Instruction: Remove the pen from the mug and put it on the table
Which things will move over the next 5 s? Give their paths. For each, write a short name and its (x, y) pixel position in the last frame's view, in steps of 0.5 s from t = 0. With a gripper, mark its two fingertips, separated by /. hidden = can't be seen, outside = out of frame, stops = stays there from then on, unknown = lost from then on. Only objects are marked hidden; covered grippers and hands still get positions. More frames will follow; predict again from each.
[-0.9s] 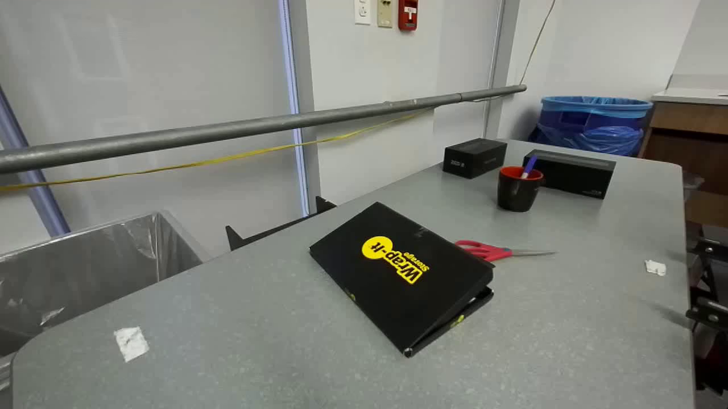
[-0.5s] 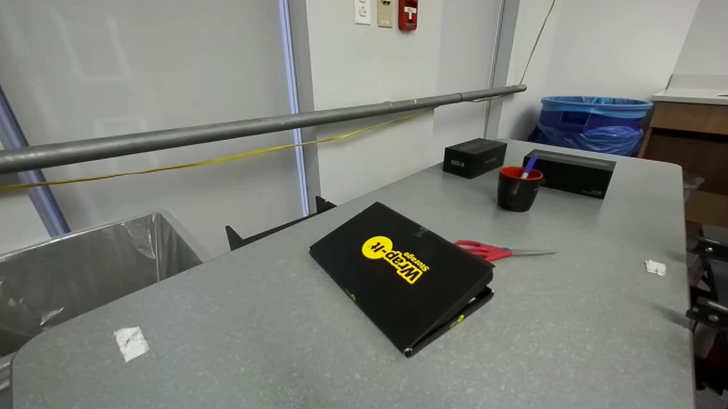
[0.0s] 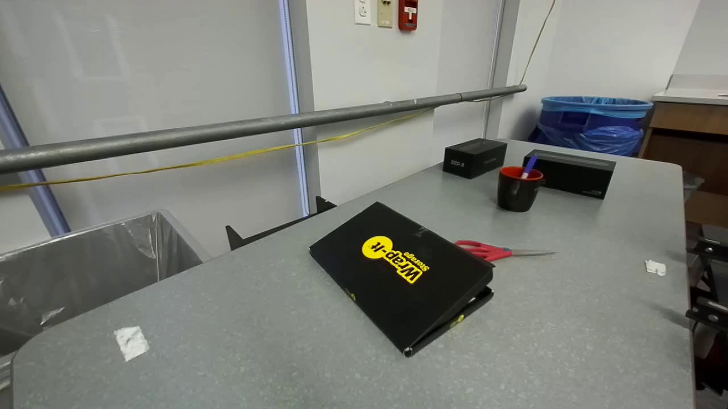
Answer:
gripper: outside (657, 36)/(617, 42) (649, 40)/(607, 46) (597, 77)/(550, 81) (602, 93)/(551, 99) (601, 92)/(550, 98) (591, 114)/(543, 118) (561, 143)/(517, 145) (546, 154)/(506, 155) (541, 163)/(508, 164) (531, 162)/(521, 163)

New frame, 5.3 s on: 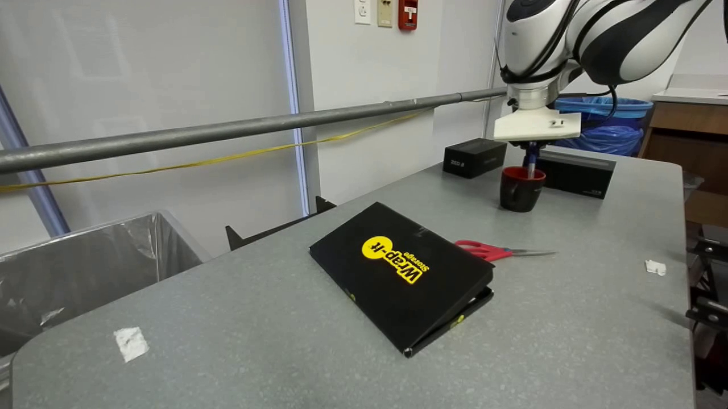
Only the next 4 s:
blue-capped marker pen: (531, 172) (539, 136) (553, 139) (565, 192) (562, 212) (557, 218) (562, 220) (566, 223) (570, 225)
gripper: (535, 153)/(528, 154) (545, 103)/(538, 102) (548, 119)/(540, 120) (547, 173)/(540, 176) (541, 191)/(535, 195) (534, 198)/(529, 202) (537, 193)/(520, 207) (539, 182)/(510, 210) (538, 181)/(510, 210)

